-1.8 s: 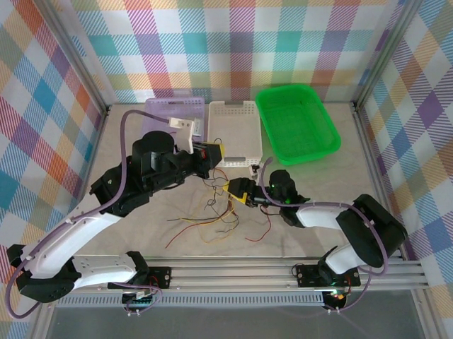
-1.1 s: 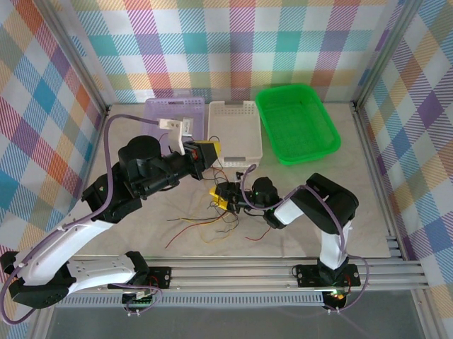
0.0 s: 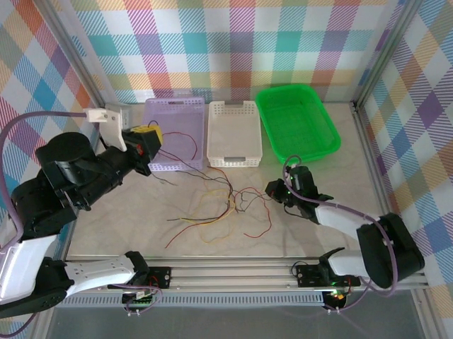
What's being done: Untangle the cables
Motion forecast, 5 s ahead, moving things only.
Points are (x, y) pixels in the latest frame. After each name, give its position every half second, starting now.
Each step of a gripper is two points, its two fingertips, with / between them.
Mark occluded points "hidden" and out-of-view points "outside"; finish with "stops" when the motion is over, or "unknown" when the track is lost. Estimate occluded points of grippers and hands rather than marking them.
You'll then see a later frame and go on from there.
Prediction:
thin black cable: (185, 160) (178, 141) (173, 138) (207, 121) (241, 105) (231, 126) (243, 140) (241, 148) stops
thin black cable: (248, 200) (262, 218) (265, 217) (282, 204) (299, 191) (311, 205) (307, 173) (302, 138) (285, 112) (257, 108) (243, 119)
robot's left gripper: (162, 128)/(162, 128) (152, 104)/(152, 104) (163, 89)/(163, 89) (195, 72)/(195, 72) (227, 61)/(227, 61) (241, 82)/(241, 82) (242, 109)/(243, 109) (231, 128)/(239, 129) (205, 120)/(229, 123) (153, 145)/(183, 147) (140, 149)/(170, 146)
robot's right gripper: (266, 188)/(266, 188) (288, 191)/(288, 191) (292, 188)/(292, 188) (296, 173)/(296, 173) (305, 158)/(305, 158) (318, 144)/(318, 143) (314, 112)/(314, 112) (301, 74)/(301, 74) (277, 54)/(277, 54) (247, 58)/(247, 58) (238, 65)/(238, 65)

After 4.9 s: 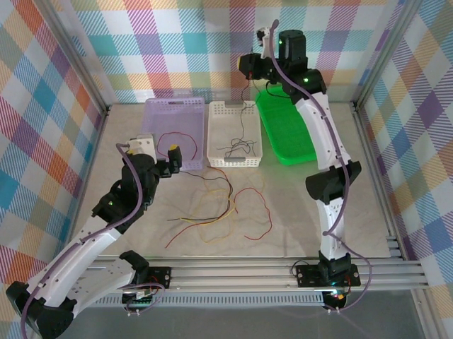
thin black cable: (244, 117) (240, 129) (235, 141) (228, 141) (228, 142) stops
red cable: (256, 213) (256, 213) (256, 213) (256, 213) (256, 213) (256, 213) (256, 213) (252, 209) (243, 191) (225, 159) (198, 141)
robot's right gripper: (239, 62)/(239, 62) (225, 91)/(226, 91) (229, 123)/(229, 123) (232, 127)/(240, 127) (241, 127)/(257, 126) (256, 178)/(273, 175) (254, 196)/(269, 193) (259, 198)/(261, 197) (261, 188)/(261, 188) (240, 149)/(240, 149) (208, 128)/(208, 128)

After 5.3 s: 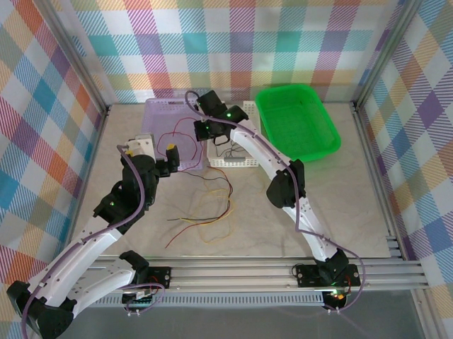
yellow cable: (214, 208) (214, 208) (214, 208) (214, 208) (214, 208) (214, 208) (214, 208) (215, 207) (217, 204) (223, 193) (240, 174)
yellow cable: (226, 207) (226, 207) (226, 207) (226, 207) (226, 207) (226, 207) (226, 207) (228, 205) (233, 201) (240, 194) (247, 186)
robot's left gripper: (138, 149)/(168, 146) (137, 149)/(167, 145) (137, 148)/(167, 145) (138, 148)/(167, 145) (139, 148)/(168, 146) (143, 149)/(172, 147) (146, 150)/(175, 148) (148, 150)/(176, 149) (150, 151)/(178, 150) (168, 152)/(195, 155) (204, 162)/(227, 166)
robot's right gripper: (200, 132)/(200, 132) (195, 127)/(195, 127) (196, 131)/(196, 131) (194, 131)/(197, 131) (189, 127)/(205, 123) (215, 155)/(237, 149) (228, 203)/(248, 197) (223, 208)/(235, 205) (231, 206)/(232, 205) (239, 190)/(240, 190) (249, 179)/(250, 179)

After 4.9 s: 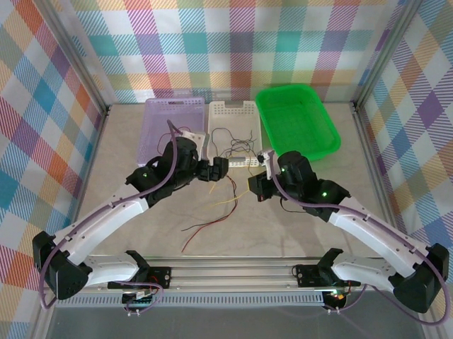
yellow cable: (234, 179) (264, 151) (289, 128) (293, 127) (293, 130) (292, 136) (294, 141) (297, 143) stops
robot's left gripper: (199, 156)/(224, 161) (199, 176)/(222, 178) (189, 192)/(211, 192) (185, 201)/(208, 201) (183, 206)/(206, 206) (181, 210)/(204, 209) (181, 210)/(204, 209) (180, 211)/(203, 210) (180, 213)/(202, 212) (183, 219)/(206, 220) (180, 217)/(204, 218)
robot's right gripper: (248, 180)/(248, 180) (273, 155)/(273, 155) (304, 127)/(304, 128) (313, 121)/(313, 121) (308, 129)/(308, 130) (307, 131)/(308, 131) (304, 129)/(309, 132) (303, 112)/(315, 120) (292, 122)/(310, 135) (264, 178)/(284, 181) (267, 190)/(289, 192)

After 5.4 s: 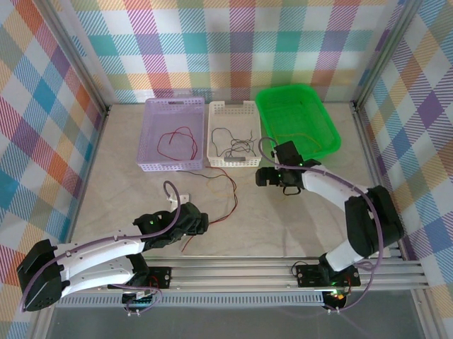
yellow cable: (247, 186) (247, 186) (247, 186) (247, 186) (247, 186) (247, 186) (246, 186) (246, 185) (249, 179) (254, 169) (261, 156)
robot's left gripper: (178, 218)/(202, 218) (177, 218)/(201, 218) (177, 218)/(201, 218) (175, 218)/(200, 218) (174, 217)/(198, 217) (172, 218)/(196, 217) (170, 220)/(194, 219) (170, 220)/(194, 218) (169, 220)/(193, 219) (171, 220)/(195, 218) (175, 220)/(199, 219)
robot's right gripper: (261, 179)/(283, 178) (259, 179)/(278, 177) (257, 176)/(271, 174) (259, 181)/(272, 179) (263, 171)/(280, 169) (257, 191)/(273, 188) (257, 188)/(267, 186) (263, 185)/(263, 185) (269, 172)/(269, 172) (277, 154)/(277, 154) (292, 136)/(292, 136)

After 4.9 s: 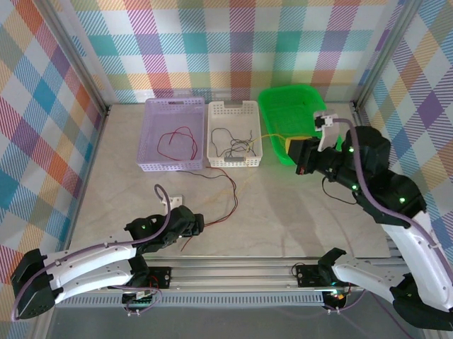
yellow cable: (258, 161) (274, 136) (289, 111) (292, 100) (286, 98) (277, 107) (262, 133) (260, 148) stops
robot's left gripper: (174, 220)/(198, 219) (183, 222)/(207, 222) (194, 220)/(218, 223) (192, 221)/(214, 223) (196, 223)/(210, 224) (196, 216)/(219, 219) (220, 186)/(244, 200) (245, 174)/(267, 193) (258, 178)/(276, 193) (265, 181)/(275, 188) (269, 185)/(269, 185)
robot's right gripper: (288, 140)/(288, 140) (309, 108)/(309, 108) (328, 78)/(328, 78) (383, 45)/(383, 45) (381, 29)/(381, 29) (298, 58)/(298, 58) (292, 95)/(292, 95) (276, 121)/(276, 121) (280, 122)/(280, 122) (278, 124)/(278, 124) (283, 126)/(283, 126)

